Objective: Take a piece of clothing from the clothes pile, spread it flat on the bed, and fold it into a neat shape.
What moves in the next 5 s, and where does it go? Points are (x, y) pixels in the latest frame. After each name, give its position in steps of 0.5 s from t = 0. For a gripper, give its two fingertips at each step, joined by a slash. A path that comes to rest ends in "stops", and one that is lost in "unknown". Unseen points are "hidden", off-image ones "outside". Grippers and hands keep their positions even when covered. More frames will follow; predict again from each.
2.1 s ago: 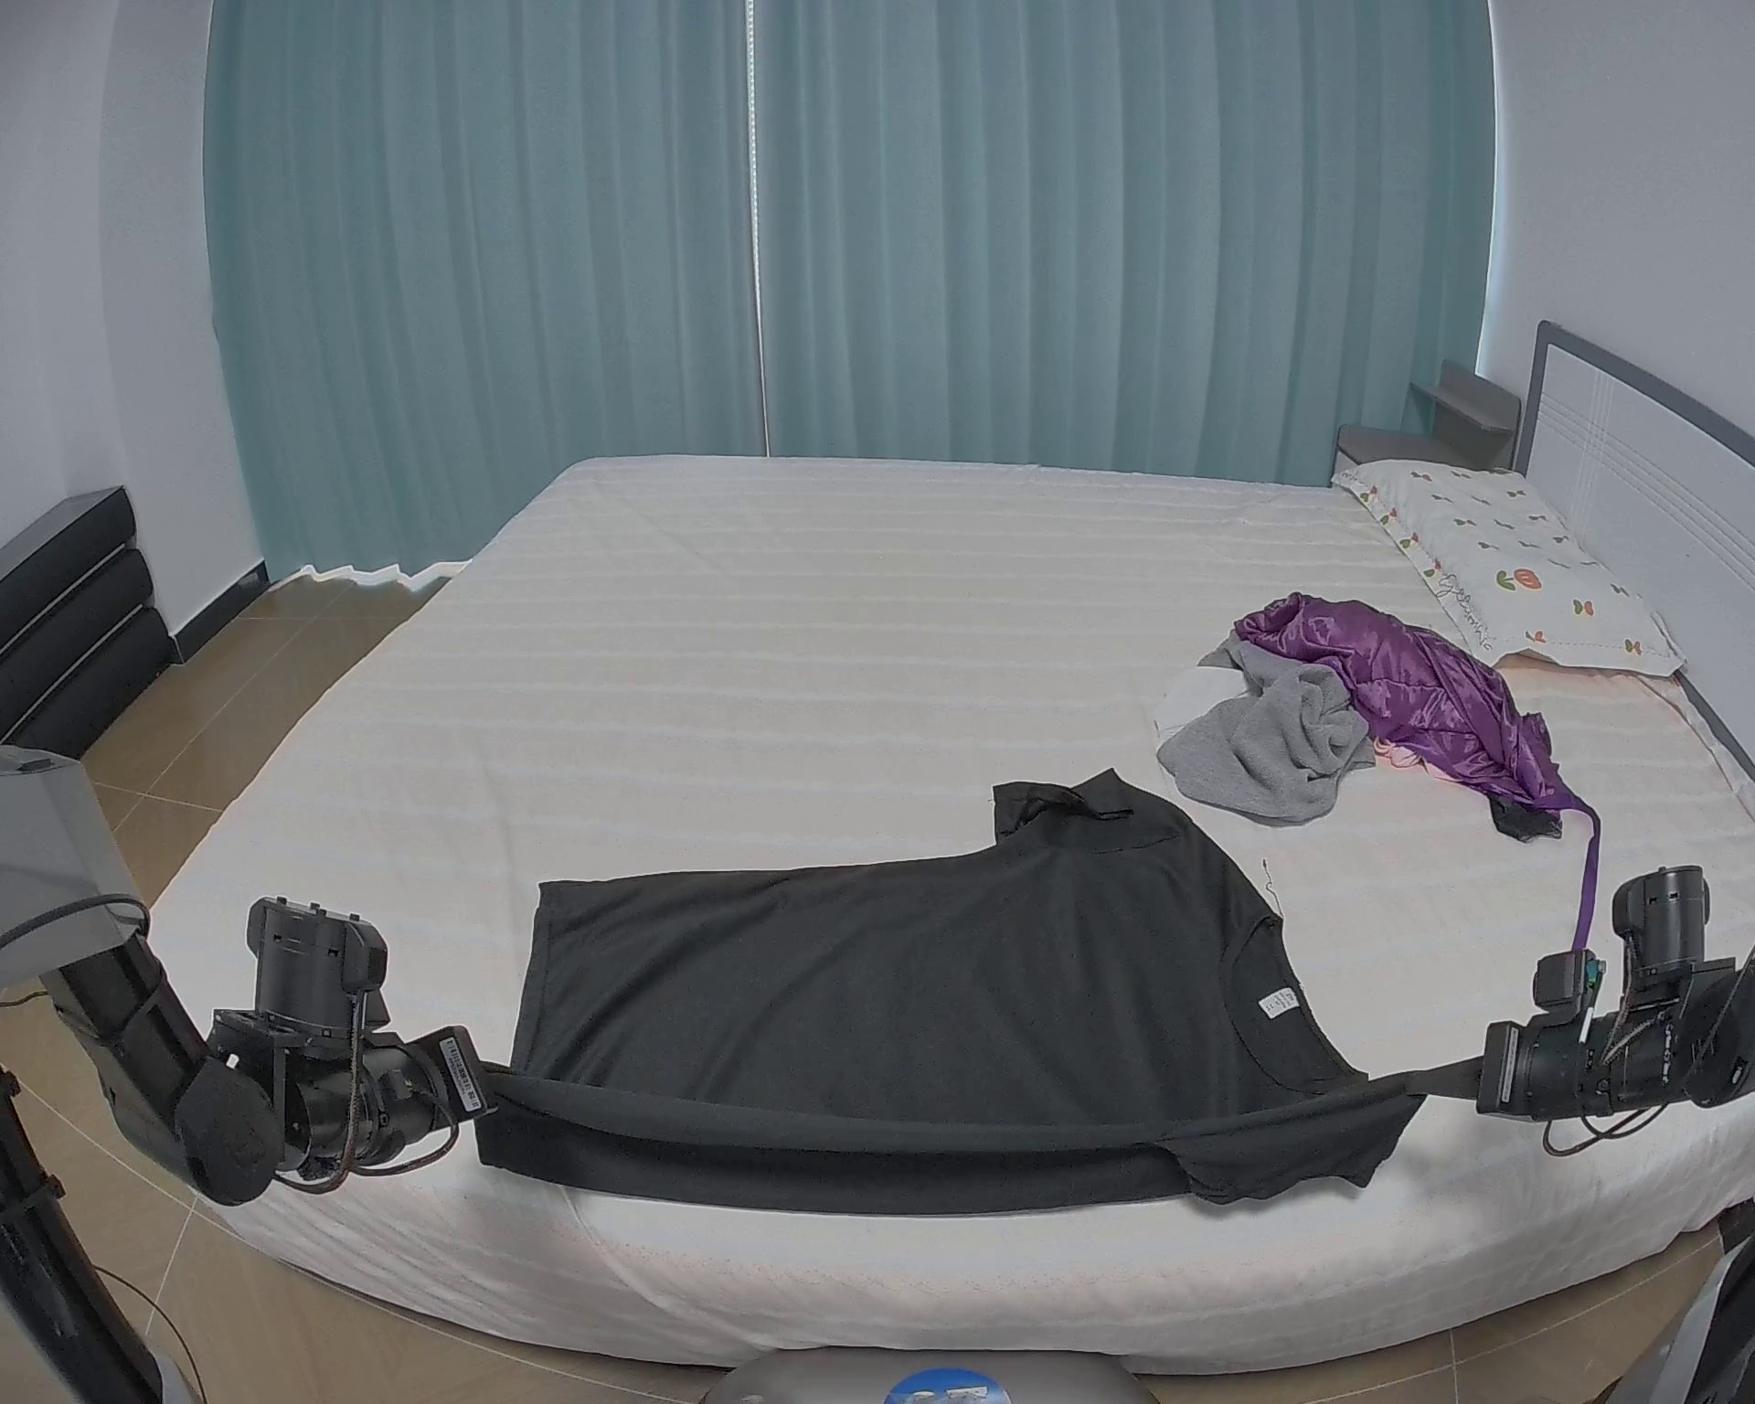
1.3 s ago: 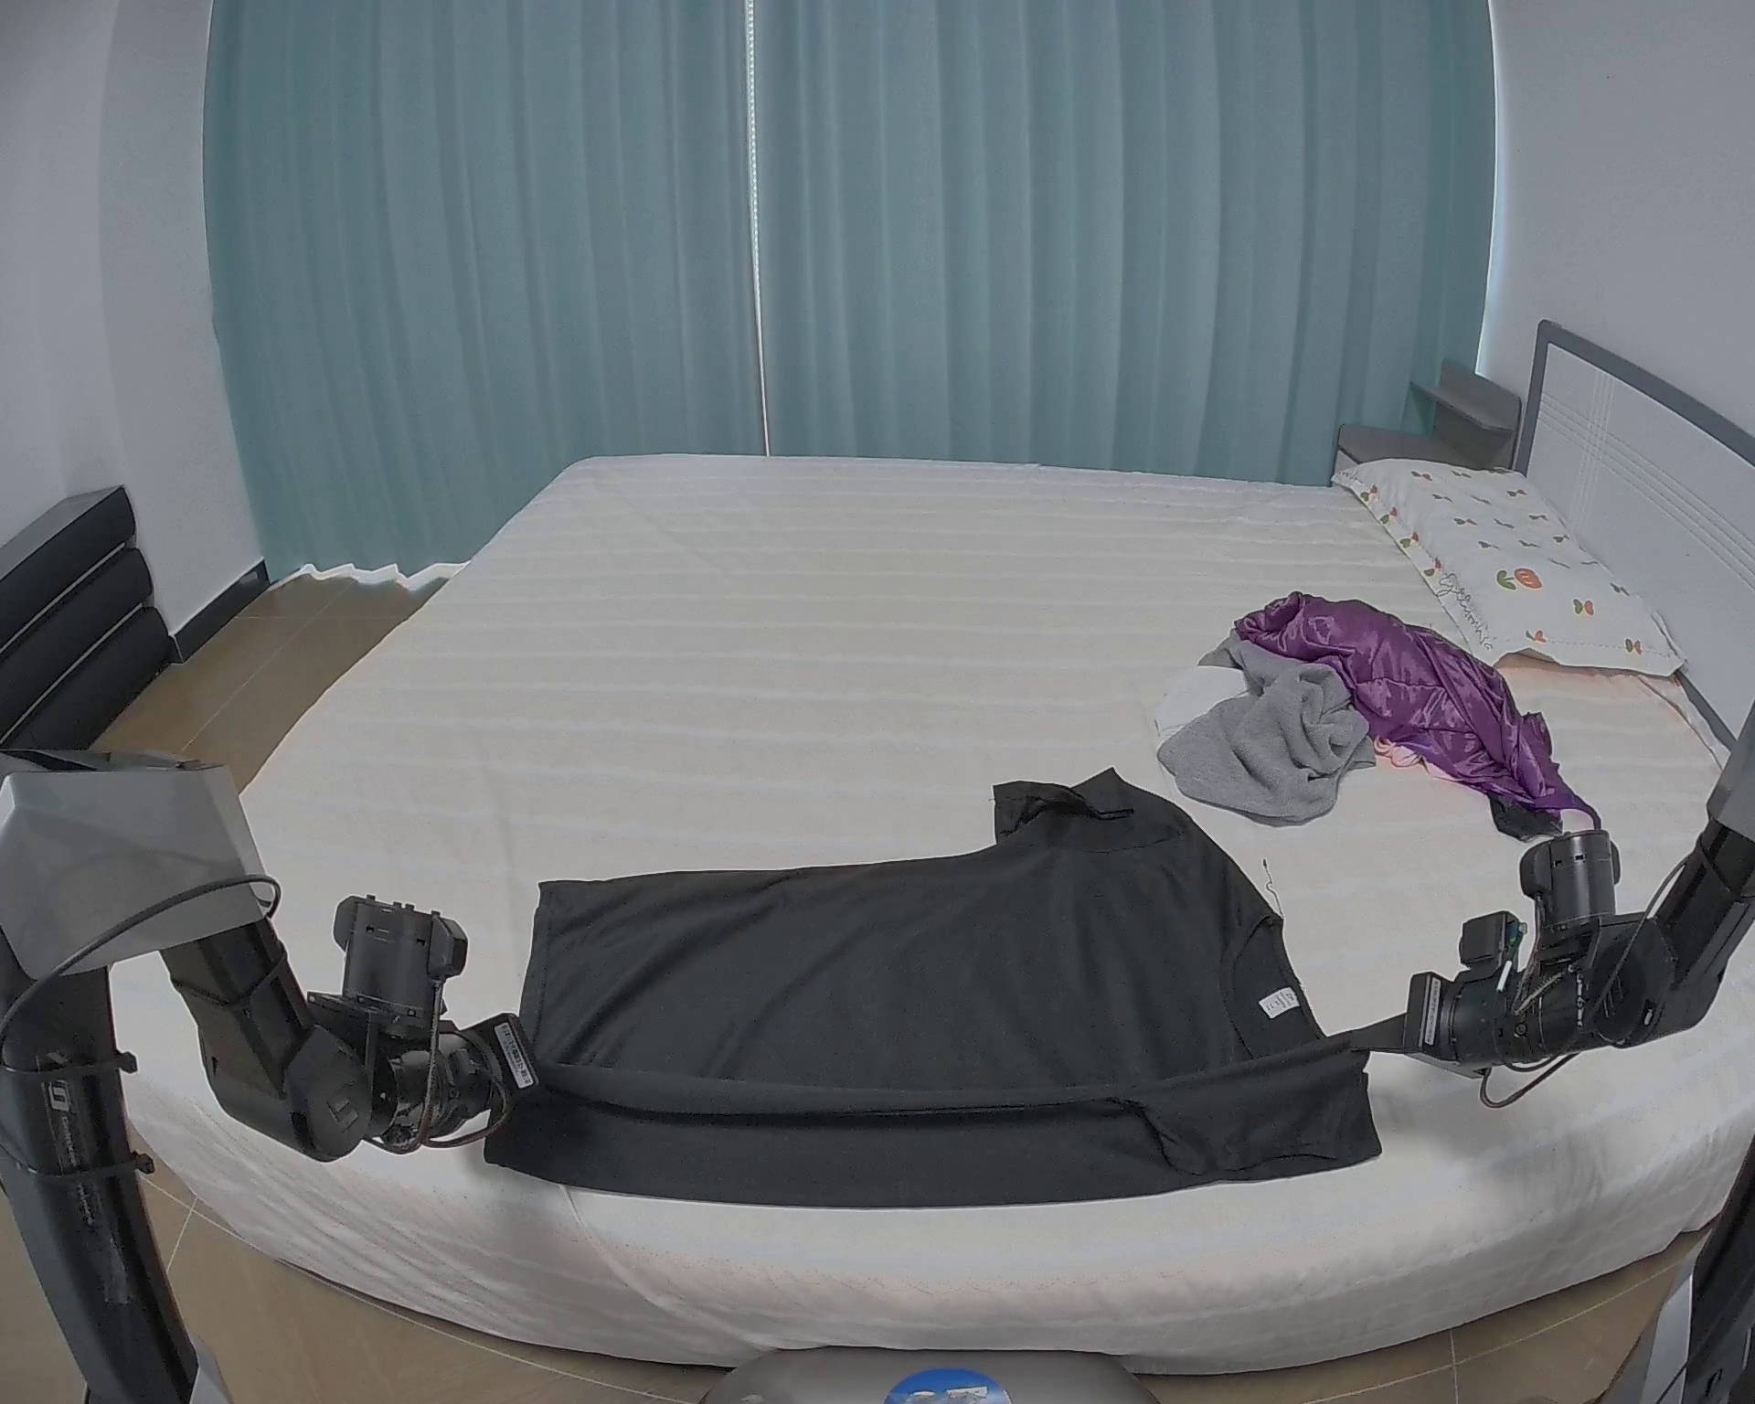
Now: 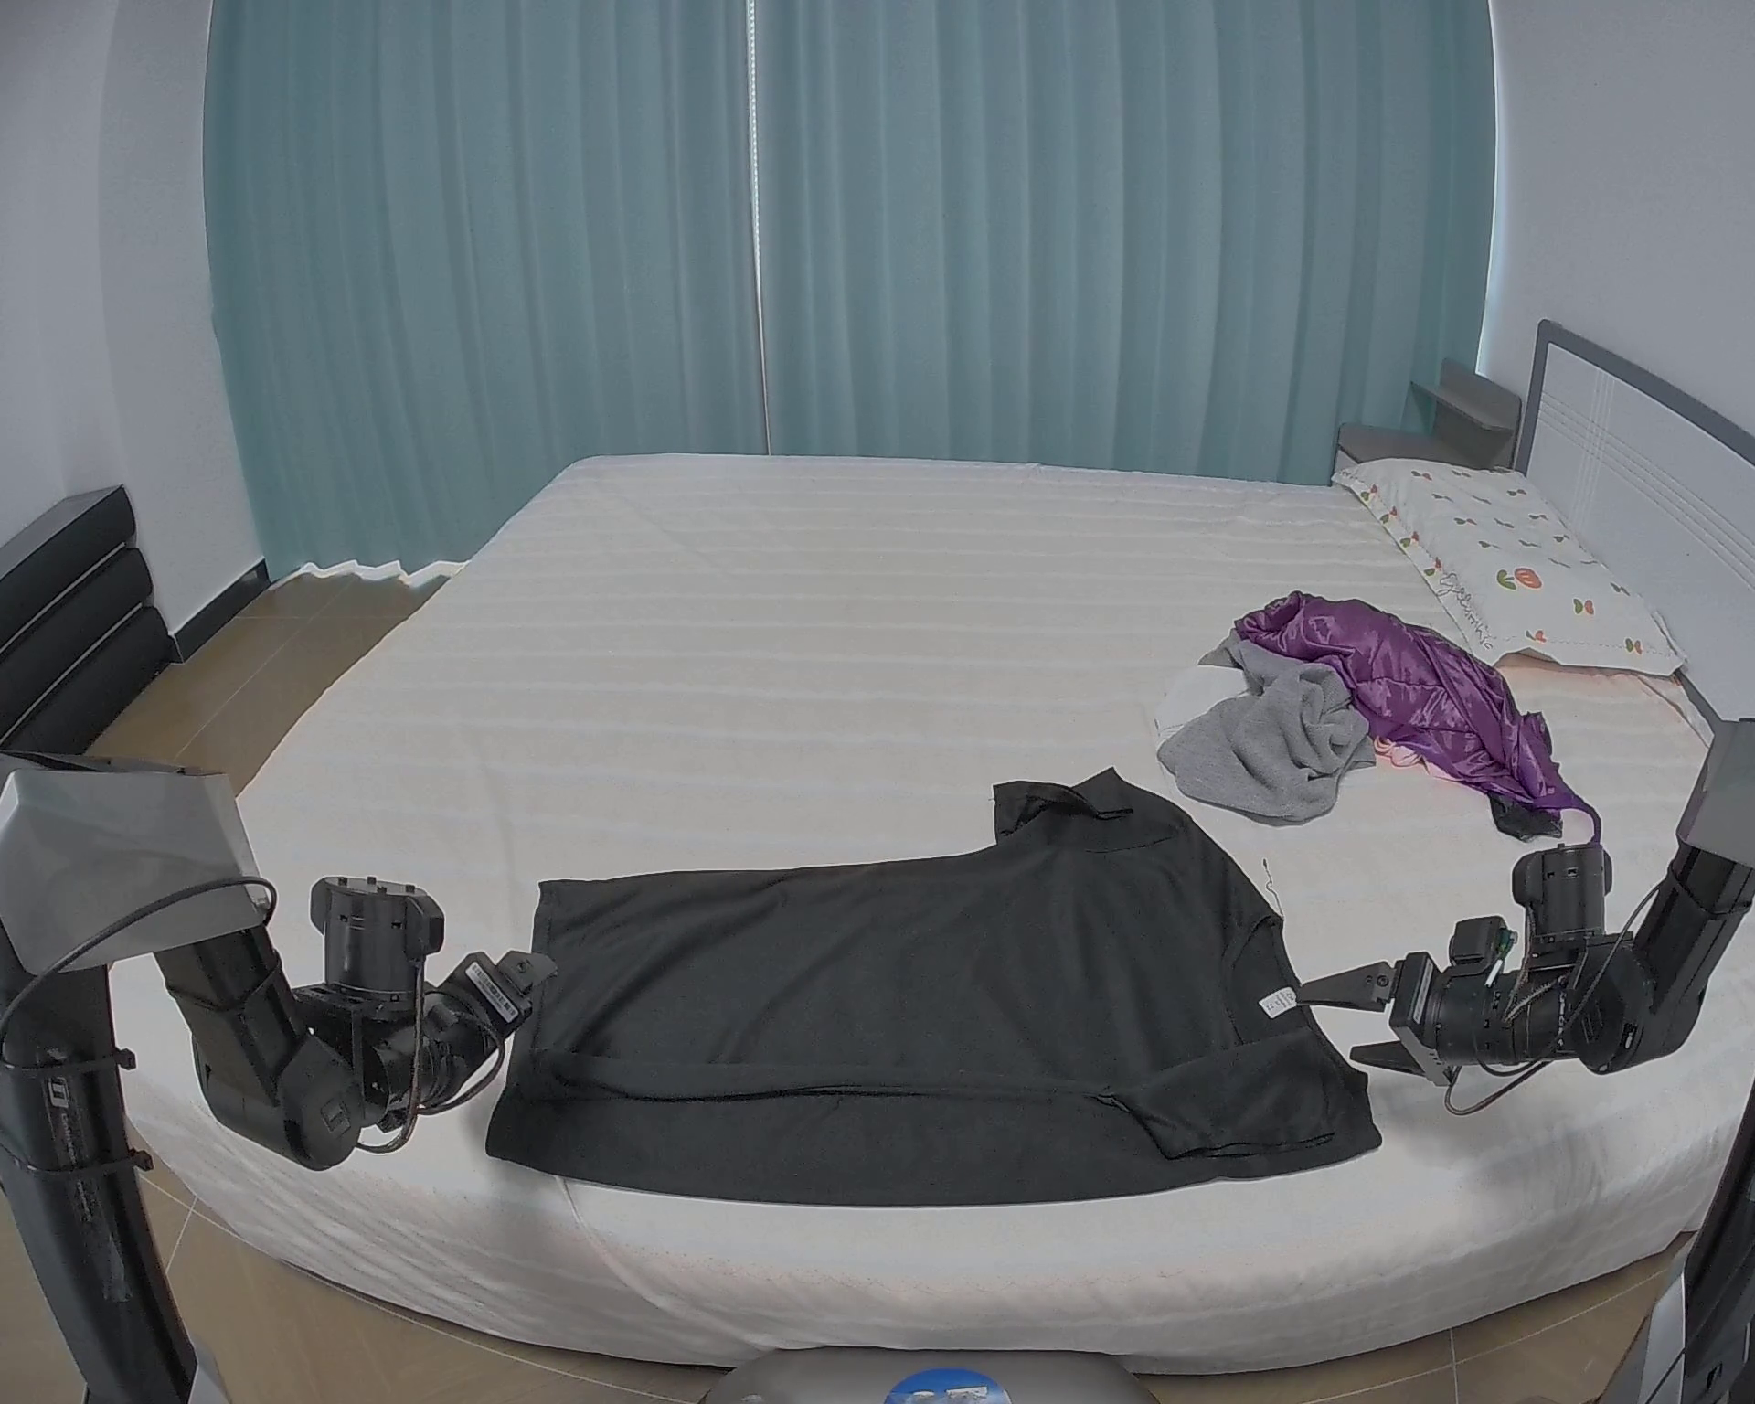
black T-shirt: (946, 1023) (947, 1050) (949, 1078) stops
robot's left gripper: (470, 1048)/(547, 968) (466, 1036)/(537, 951) (473, 1070)/(554, 993) (547, 1161)/(660, 1109) (551, 1155)/(662, 1107) (508, 1035)/(587, 953) (502, 1069)/(589, 998) (488, 1110)/(582, 1050) (513, 1100)/(577, 1061) (518, 1088)/(524, 1085) (504, 1086)/(545, 1061)

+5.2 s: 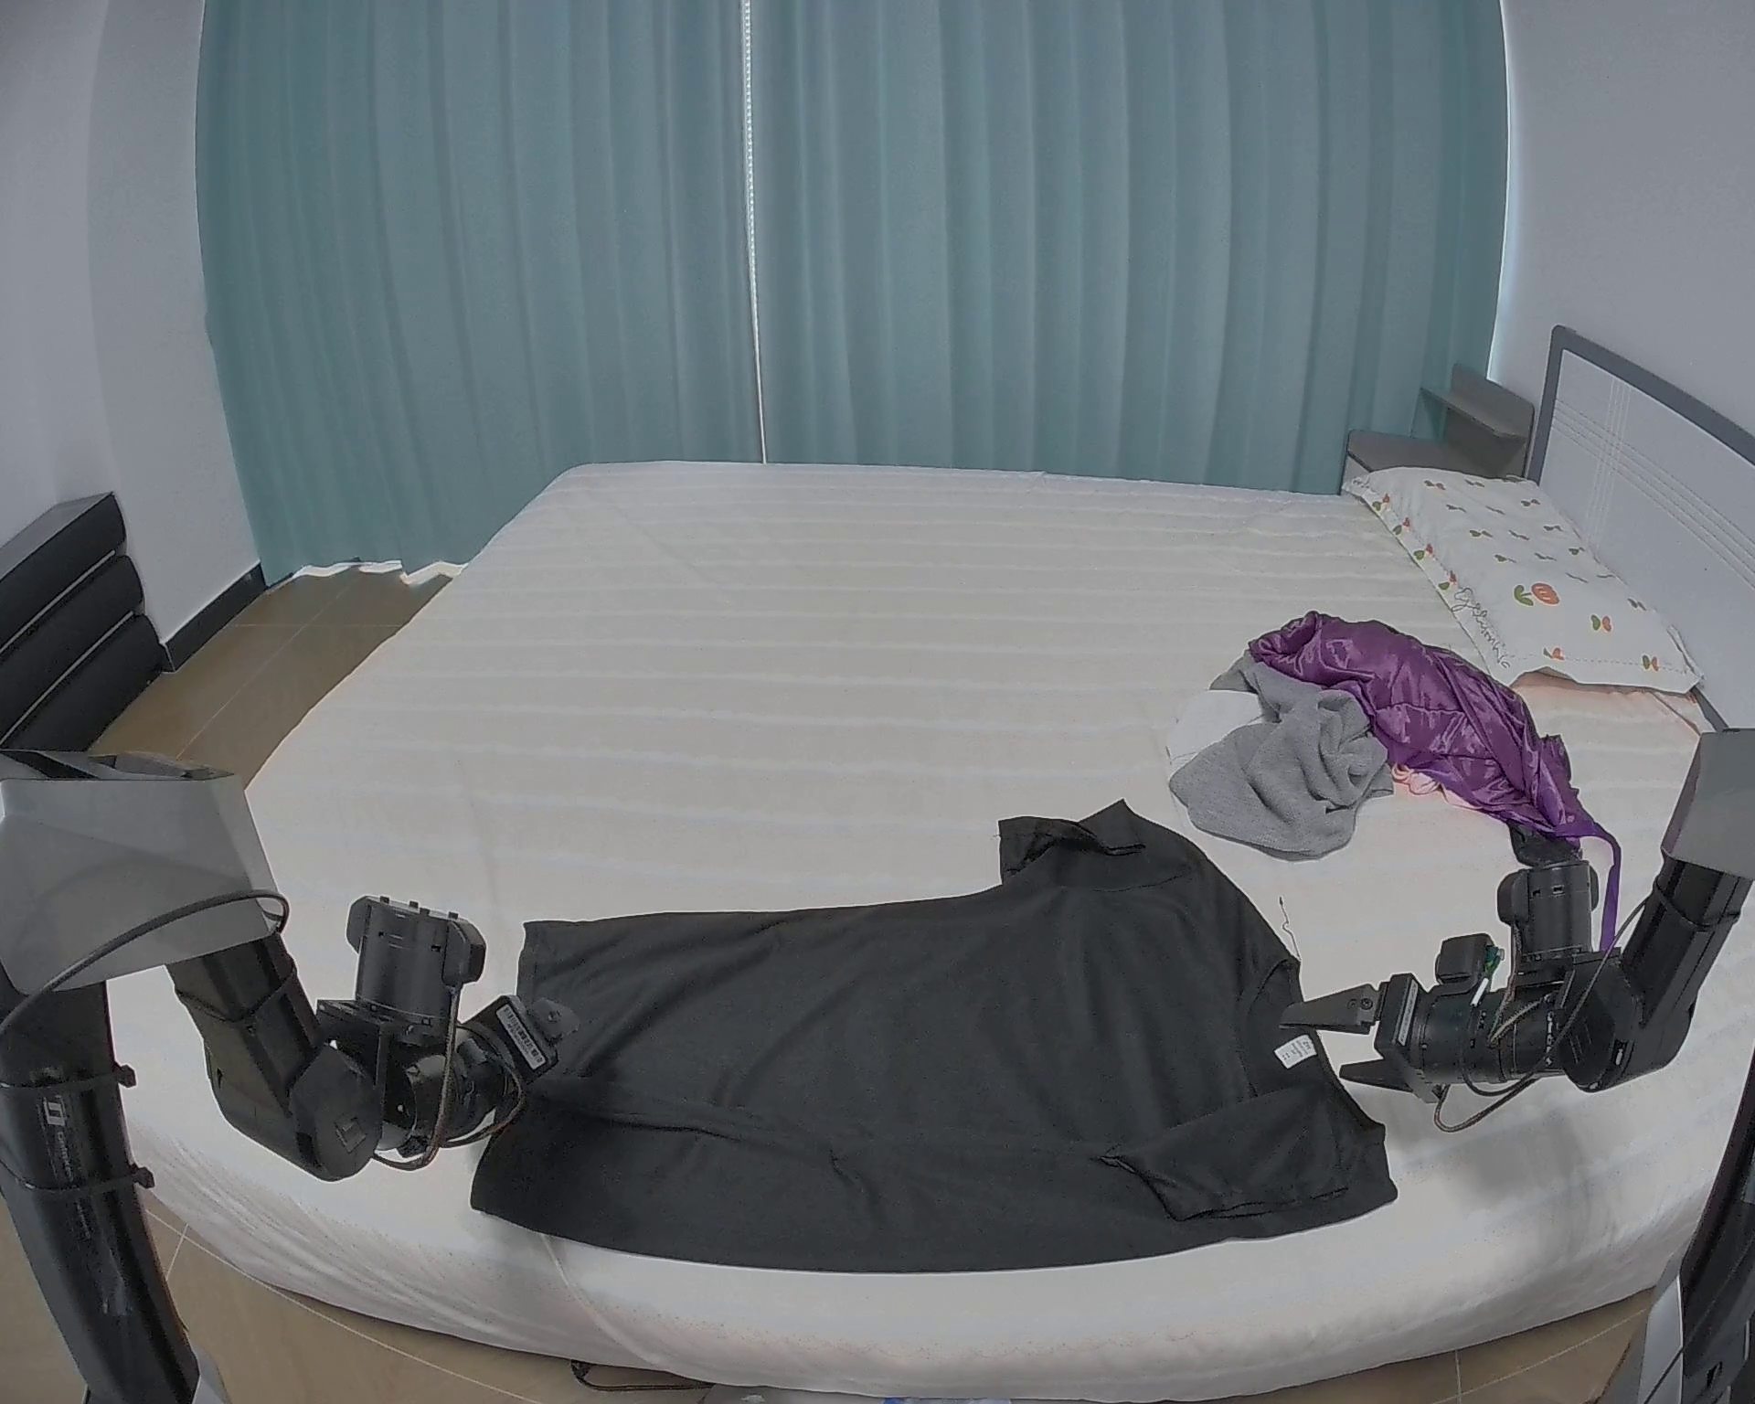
robot's left gripper: (477, 1085)/(570, 1020) (501, 1079)/(595, 1009) (549, 1058)/(554, 1054) (523, 1041)/(528, 1038) (519, 1042)/(523, 1038) (518, 1046)/(523, 1043) (497, 1052)/(503, 1048) (467, 1084)/(473, 1080) (446, 1122)/(451, 1118) (437, 1162)/(442, 1159) (456, 1125)/(461, 1121)
robot's right gripper: (1287, 1020)/(1344, 1071) (1287, 1020)/(1344, 1071) (1287, 1020)/(1344, 1072) (1284, 1021)/(1344, 1061) (1268, 1067)/(1336, 1094) (1310, 1102)/(1314, 1103) (1349, 1087)/(1353, 1088) (1395, 1083)/(1398, 1084) (1422, 1100)/(1425, 1101) (1429, 1106)/(1432, 1107) (1396, 1064)/(1400, 1065)

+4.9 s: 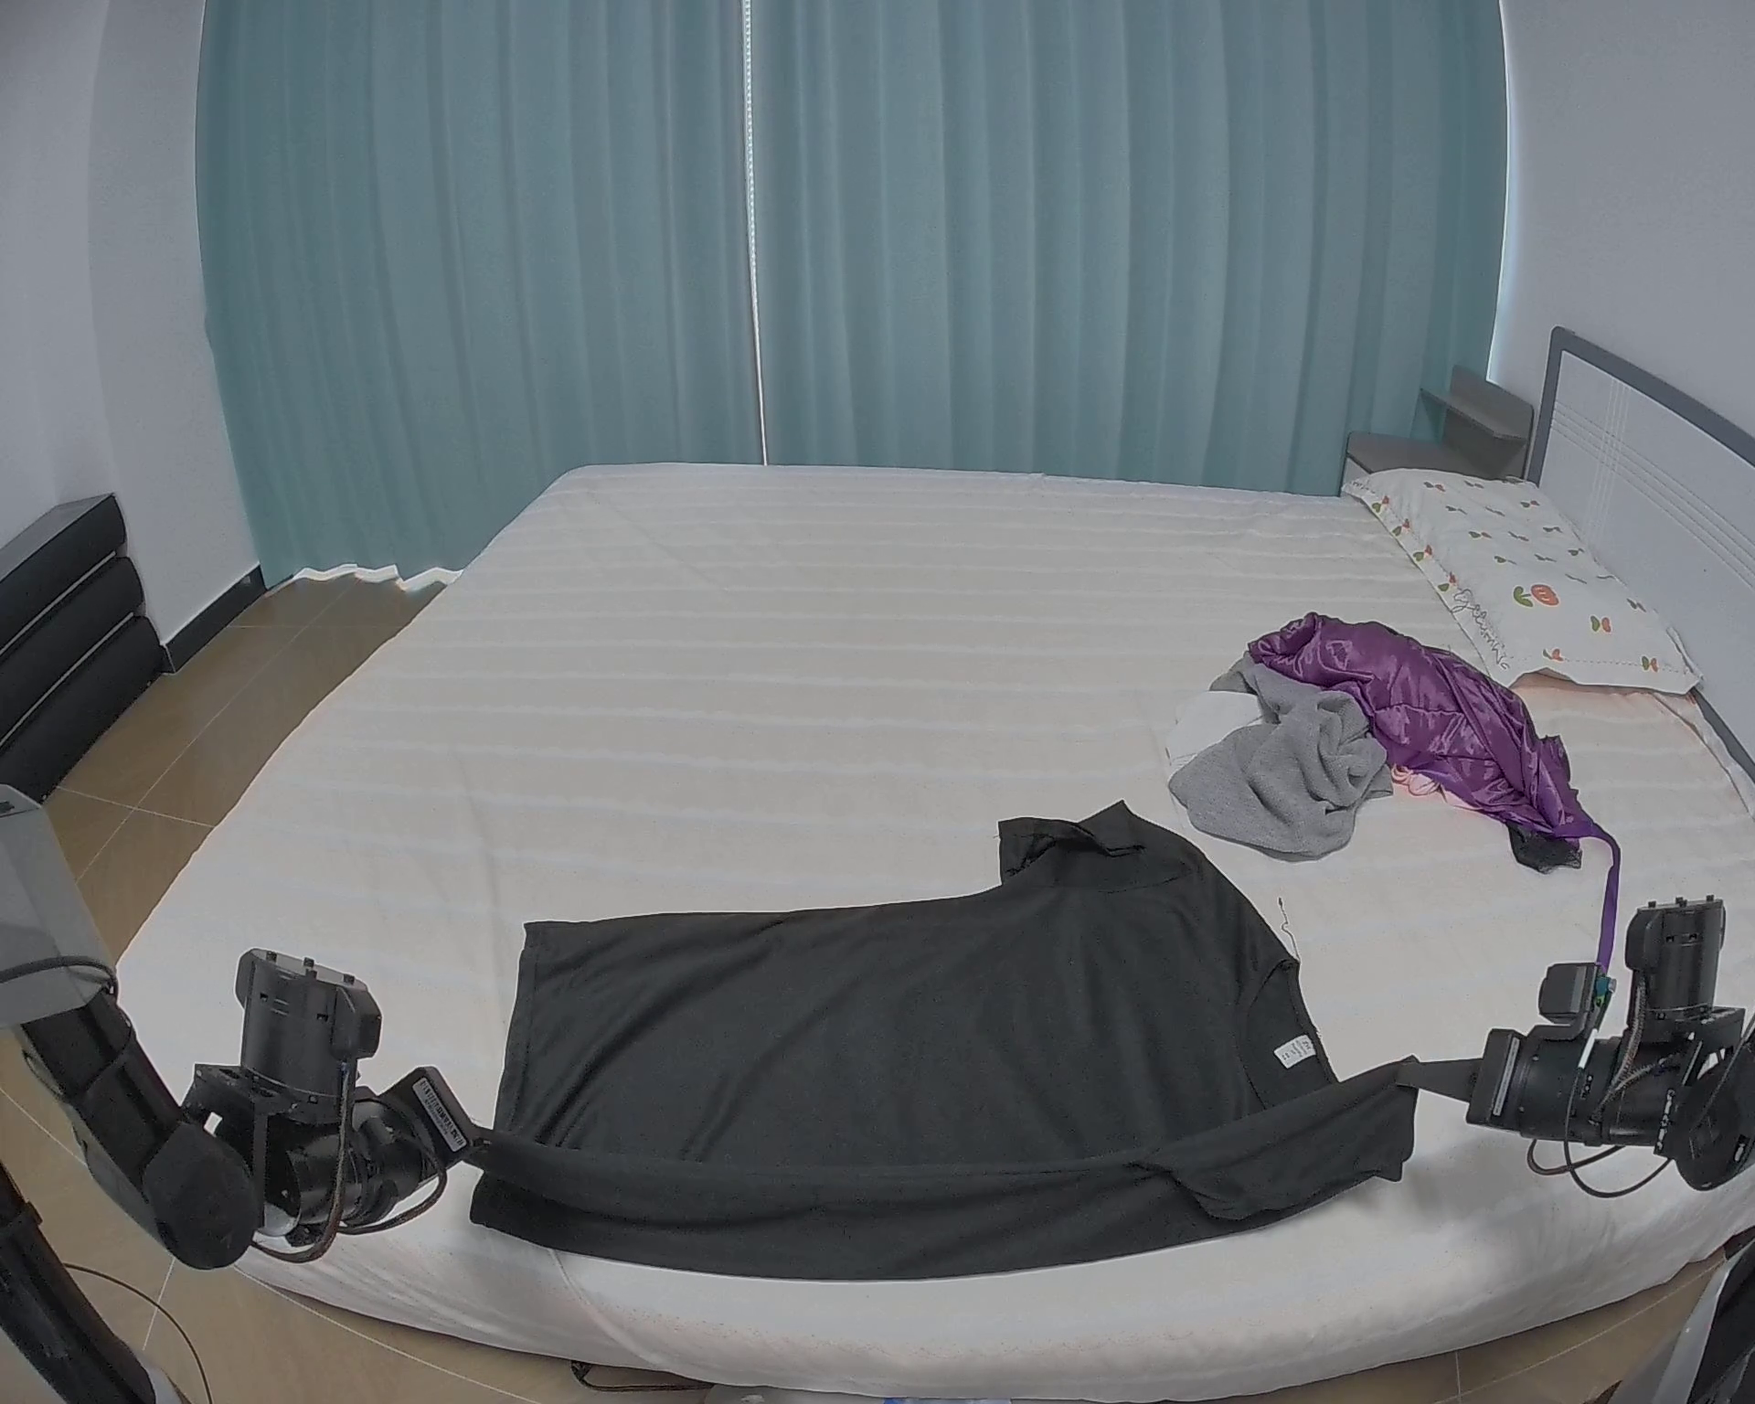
robot's left gripper: (452, 1131)/(457, 1127) (471, 1111)/(476, 1107) (496, 1110)/(501, 1106) (503, 1118)/(512, 1111) (450, 1127)/(540, 1060) (475, 963)/(559, 890) (513, 931)/(595, 875) (528, 929)/(584, 890) (526, 888)/(530, 884) (513, 880)/(517, 875) (510, 880)/(514, 875)
robot's right gripper: (1406, 1076)/(1409, 1077) (1360, 1044)/(1364, 1045) (1334, 1047)/(1338, 1048) (1316, 1061)/(1321, 1063) (1278, 1013)/(1344, 1062) (1272, 973)/(1323, 1040) (1267, 980)/(1317, 1048) (1265, 983)/(1315, 1050) (1235, 935)/(1297, 997) (1164, 842)/(1238, 896) (1146, 824)/(1224, 865)

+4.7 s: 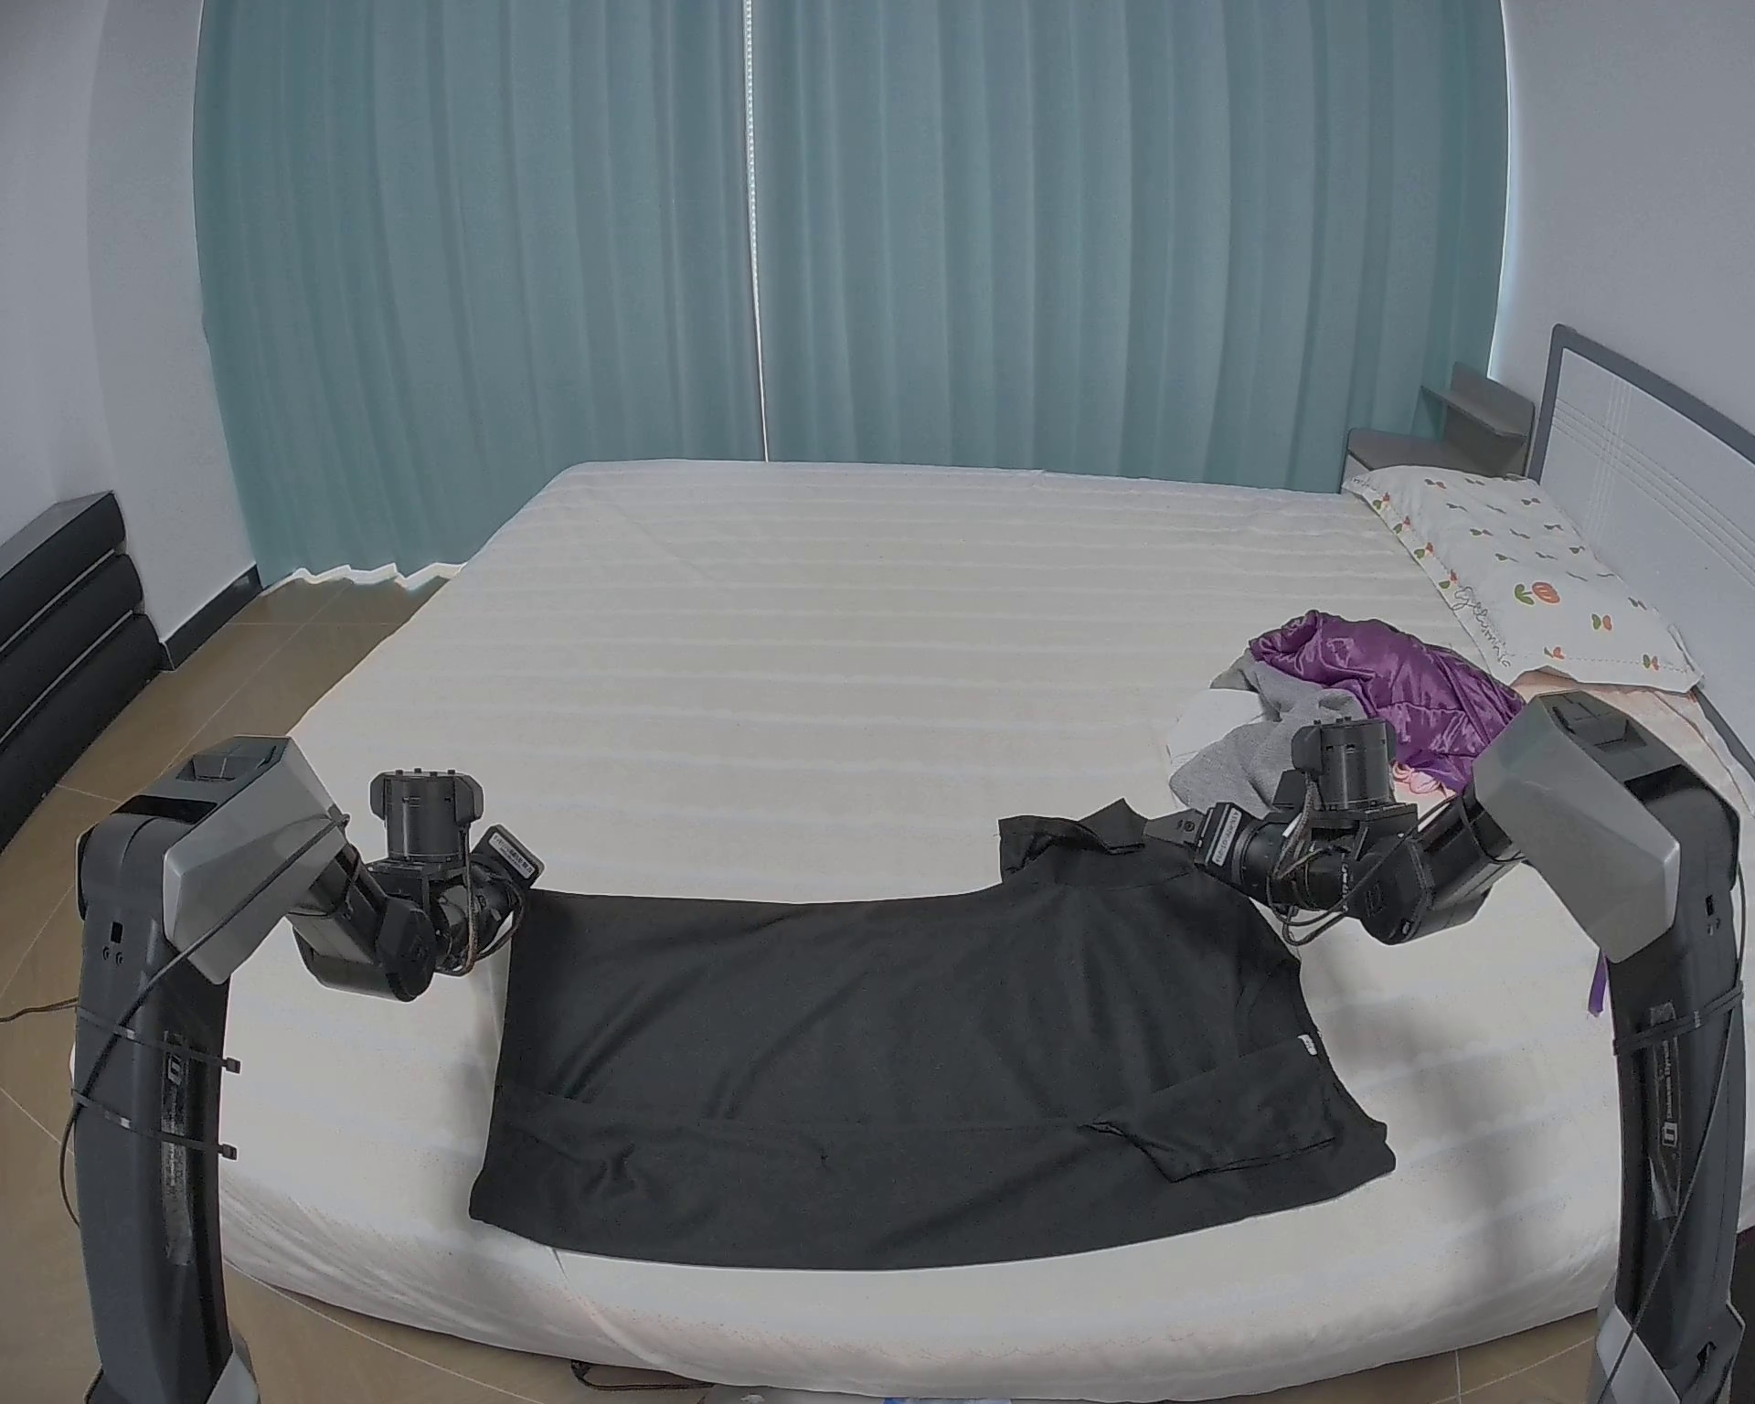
robot's left gripper: (510, 879)/(514, 874) (510, 880)/(514, 875) (511, 880)/(514, 875) (507, 869)/(510, 865) (499, 855)/(503, 850) (495, 850)/(498, 845) (524, 901)/(593, 833) (531, 930)/(605, 869) (554, 902)/(559, 898) (525, 878)/(530, 874) (511, 859)/(515, 854)
robot's right gripper: (1155, 833)/(1233, 878) (1142, 817)/(1219, 858) (1195, 840)/(1200, 842) (1221, 816)/(1225, 819) (1245, 802)/(1249, 806) (1257, 811)/(1261, 814) (1246, 833)/(1250, 836) (1240, 839)/(1244, 842) (1241, 840)/(1245, 843) (1250, 827)/(1254, 830) (1257, 816)/(1260, 819)

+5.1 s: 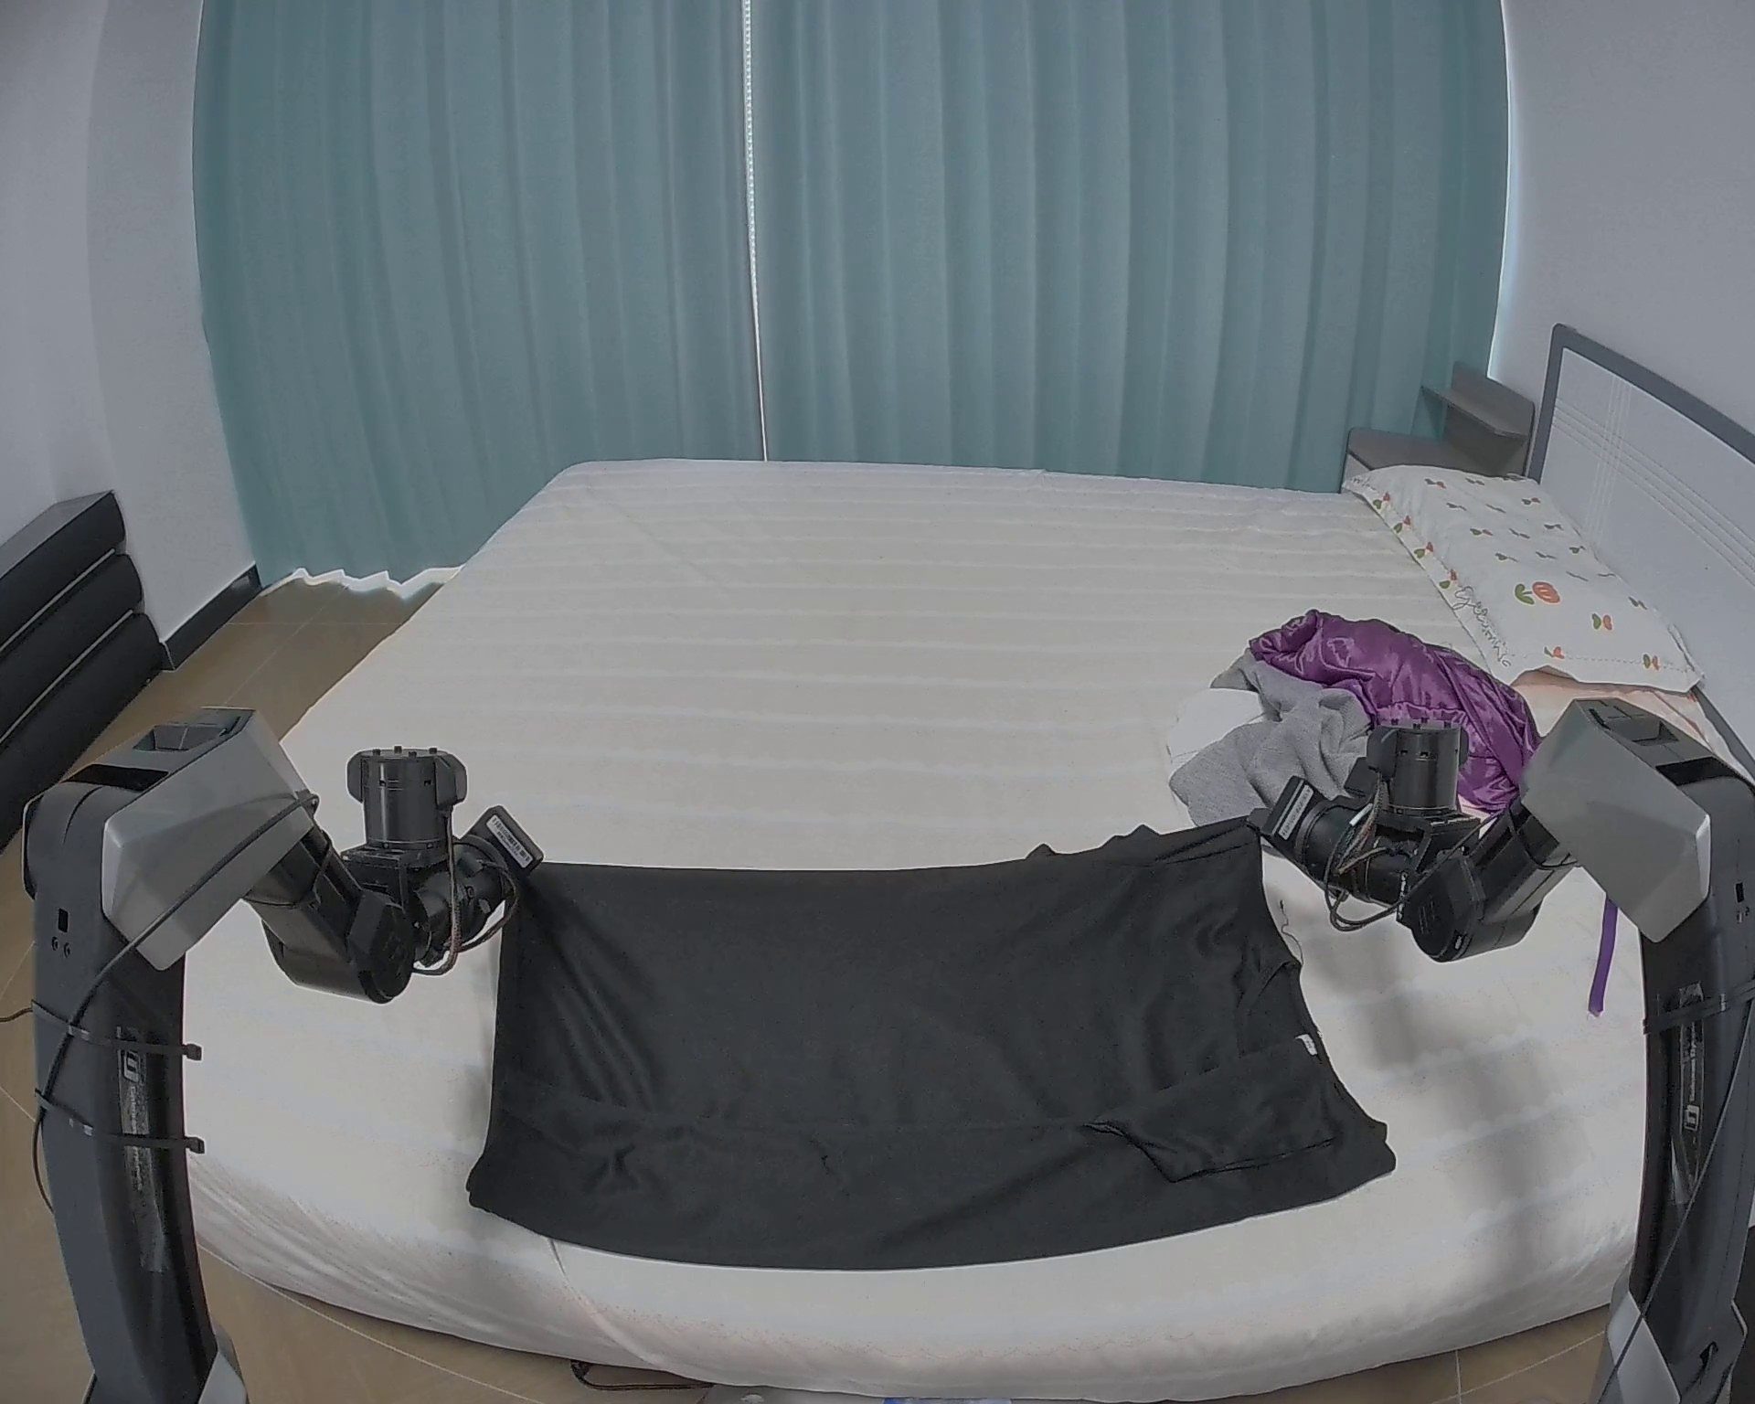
black T-shirt: (921, 1053) (921, 1058) (924, 1091) (932, 1111) stops
robot's left gripper: (509, 857)/(514, 853) (502, 872)/(506, 867) (485, 926)/(489, 922) (490, 1016)/(496, 1012) (465, 1086)/(541, 1041) (479, 1015)/(562, 954) (513, 1015)/(592, 979) (494, 983)/(499, 980) (463, 1007)/(535, 964) (519, 1021)/(567, 999) (501, 983)/(506, 980)
robot's right gripper: (1257, 820)/(1261, 823) (1268, 839)/(1272, 843) (1305, 915)/(1309, 917) (1321, 996)/(1325, 999) (1285, 1000)/(1351, 1027) (1272, 914)/(1330, 967) (1258, 924)/(1314, 980) stops

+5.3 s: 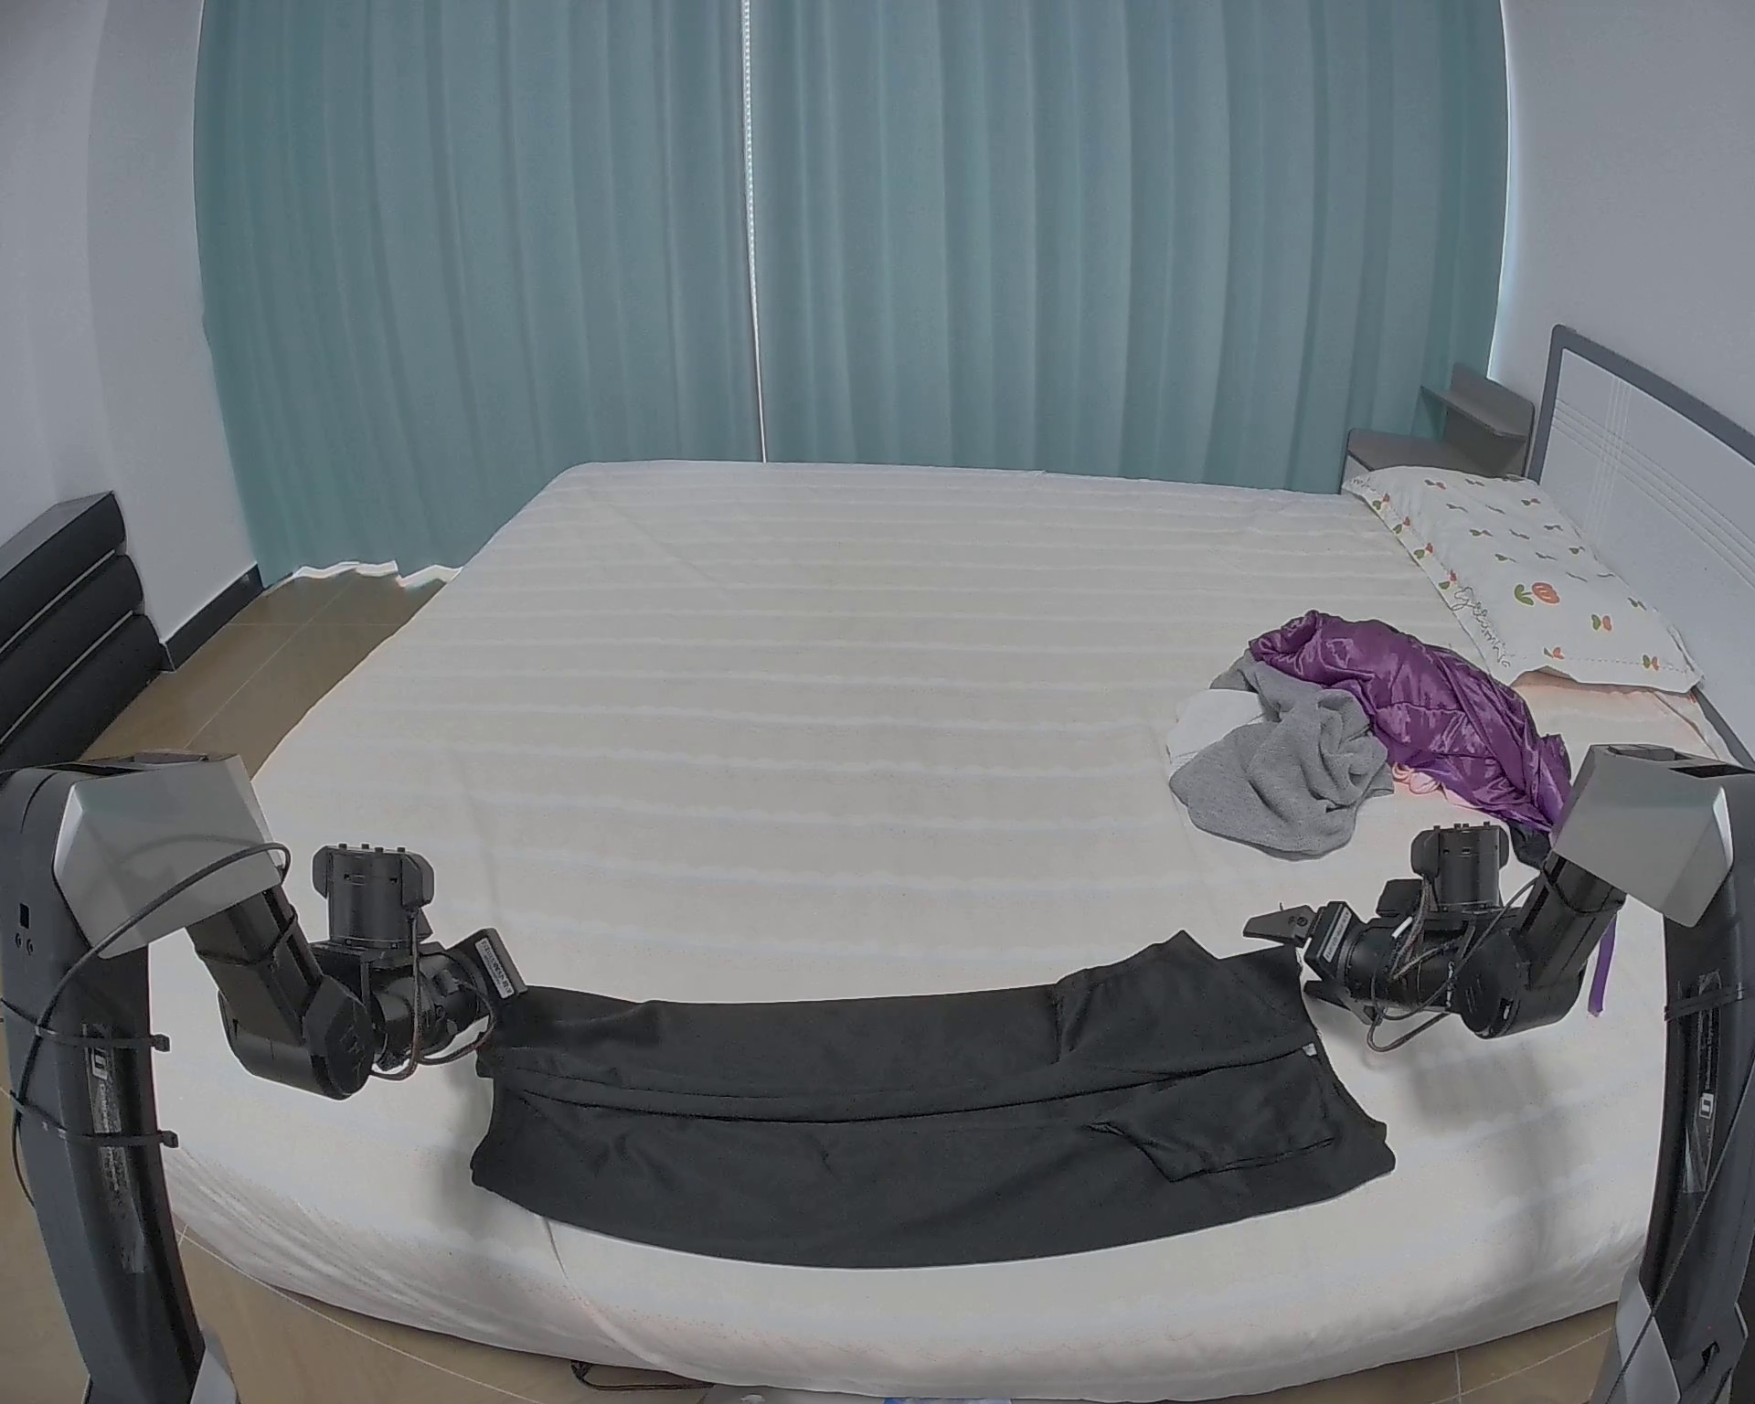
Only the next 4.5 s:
robot's left gripper: (498, 974)/(502, 971) (497, 972)/(502, 969) (496, 960)/(500, 958) (486, 969)/(527, 942) (452, 1027)/(532, 961) (468, 1065)/(551, 990) (488, 1004)/(492, 1000) (481, 975)/(486, 970) stops
robot's right gripper: (1251, 930)/(1309, 988) (1267, 939)/(1287, 957) (1288, 916)/(1292, 920) (1271, 898)/(1311, 944) (1284, 864)/(1332, 946) (1292, 886)/(1345, 969) (1272, 921)/(1336, 1001) (1250, 960)/(1321, 1036) (1238, 969)/(1309, 1038) (1274, 1002)/(1279, 1006)

